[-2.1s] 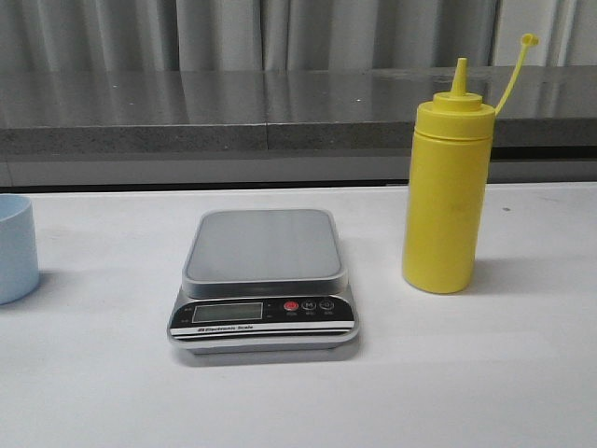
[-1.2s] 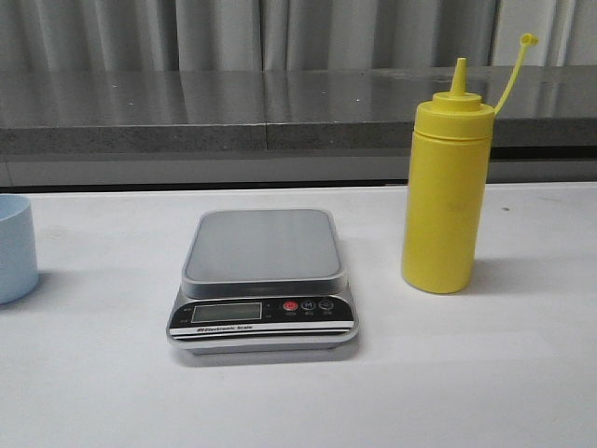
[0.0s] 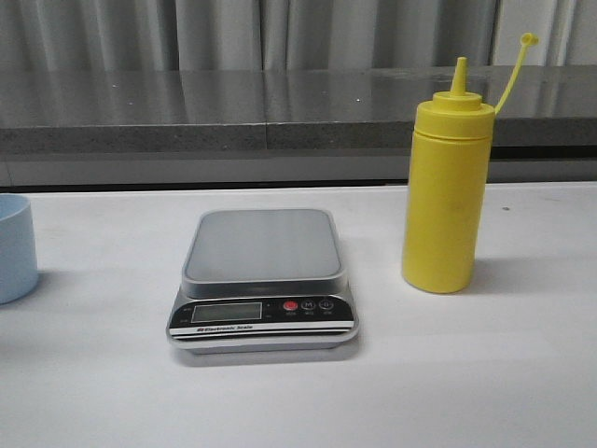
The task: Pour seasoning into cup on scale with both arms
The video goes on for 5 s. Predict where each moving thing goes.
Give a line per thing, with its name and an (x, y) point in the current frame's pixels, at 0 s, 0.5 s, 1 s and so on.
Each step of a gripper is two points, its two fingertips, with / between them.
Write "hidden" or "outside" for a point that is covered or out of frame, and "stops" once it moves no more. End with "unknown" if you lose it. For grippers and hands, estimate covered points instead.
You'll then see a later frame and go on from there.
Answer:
light blue cup: (3, 248) (3, 248) (3, 248) (3, 247) (4, 246) (27, 209) (128, 144) (232, 165) (245, 183) (255, 198) (256, 199)
robot's left gripper: outside outside outside outside outside outside (110, 143)/(114, 143) (237, 161)/(240, 161) (251, 190)/(254, 190) (254, 197)/(257, 197) (248, 201)/(263, 201)

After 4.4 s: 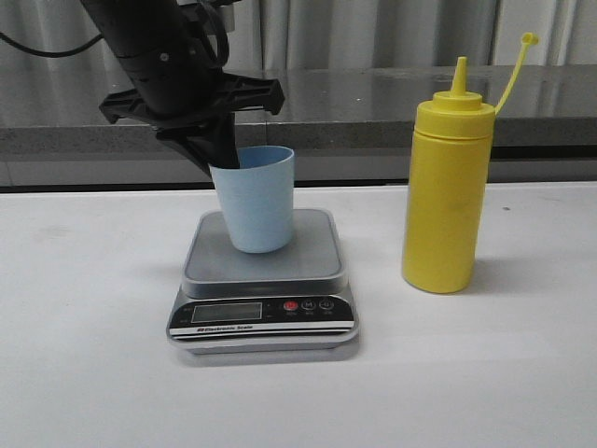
robot's left gripper: (252, 195)/(256, 195) (253, 196)/(258, 196) (227, 194)/(281, 192) (204, 101)/(265, 92) (16, 64)/(83, 44) outside stops

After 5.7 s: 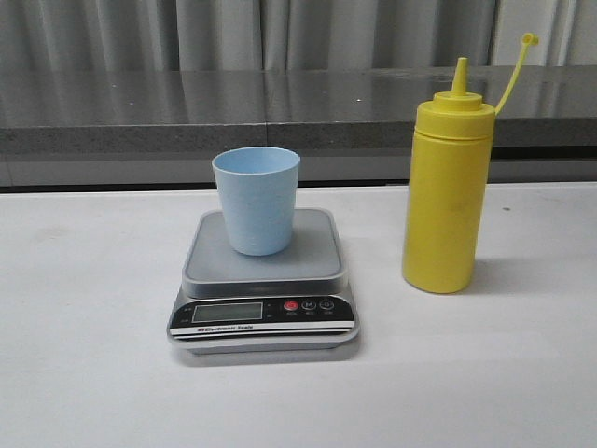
yellow squeeze bottle: (448, 189) (448, 189) (448, 189) (448, 189) (444, 187) (440, 185) (437, 184) (419, 162) (404, 136) (399, 119) (393, 102)
robot's right gripper: outside (595, 69)/outside (528, 151)/(595, 141) (481, 186)/(540, 178) (441, 180)/(494, 169) (425, 181)/(476, 168) (423, 183)/(463, 171) (411, 166)/(448, 141) (373, 145)/(394, 99) (381, 132)/(383, 75) (394, 122)/(383, 64)

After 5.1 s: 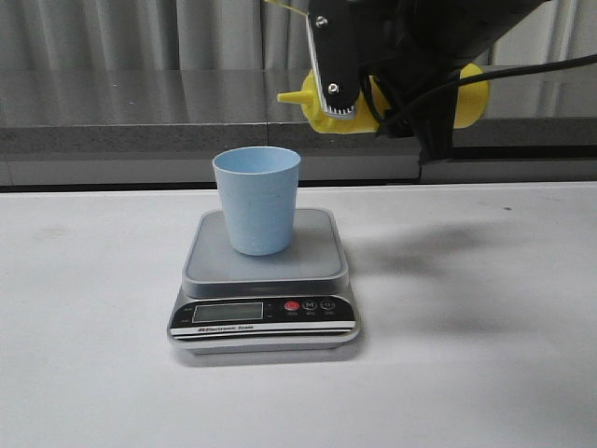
yellow squeeze bottle: (392, 99) (386, 82) (389, 80) (411, 58) (433, 35) (455, 13) (460, 75) (467, 132) (448, 173) (441, 183) (444, 184)
robot's right gripper: (389, 119)/(376, 61) (387, 104)/(365, 47) (387, 103)/(368, 45) (379, 95)/(378, 33) outside outside (467, 56)/(525, 39) (448, 126)/(501, 108) (427, 174)/(476, 157) (422, 181)/(470, 166) (416, 186)/(474, 168)

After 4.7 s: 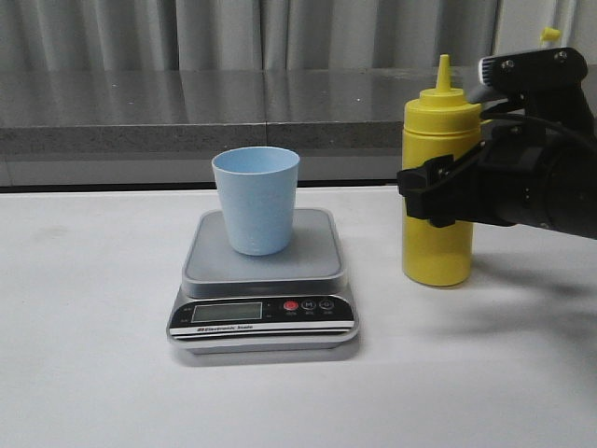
robot's right gripper: (422, 181)/(470, 167) (419, 194)/(479, 176) (478, 185)/(548, 169) (594, 125)/outside outside outside stops

